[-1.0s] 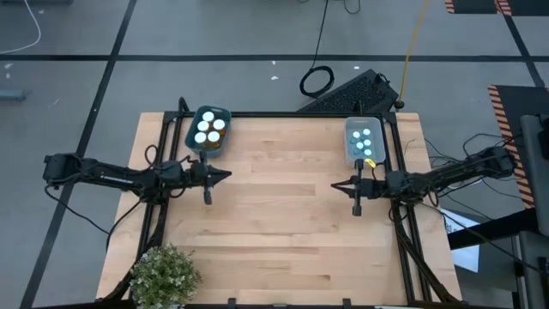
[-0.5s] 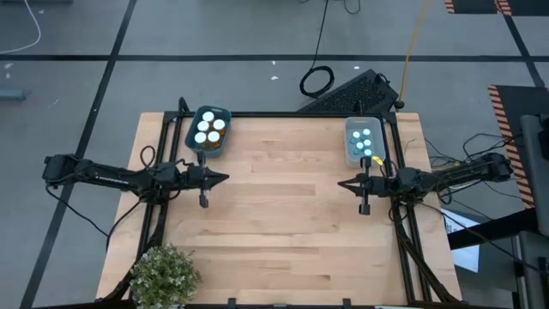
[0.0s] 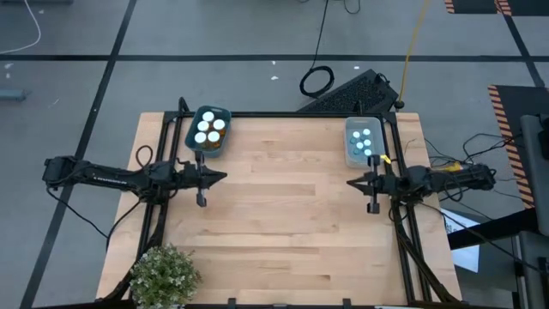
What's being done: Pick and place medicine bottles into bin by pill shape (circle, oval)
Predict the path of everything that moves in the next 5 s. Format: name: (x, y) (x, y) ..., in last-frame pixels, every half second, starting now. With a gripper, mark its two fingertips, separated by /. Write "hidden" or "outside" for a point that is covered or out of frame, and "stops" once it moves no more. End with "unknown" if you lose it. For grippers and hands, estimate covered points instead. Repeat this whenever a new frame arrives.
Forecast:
robot's left gripper: (228, 176)/(228, 176) (227, 176)/(227, 176) (227, 176)/(227, 176) (227, 184)/(227, 184) (222, 183)/(222, 183) (216, 181)/(216, 181) stops

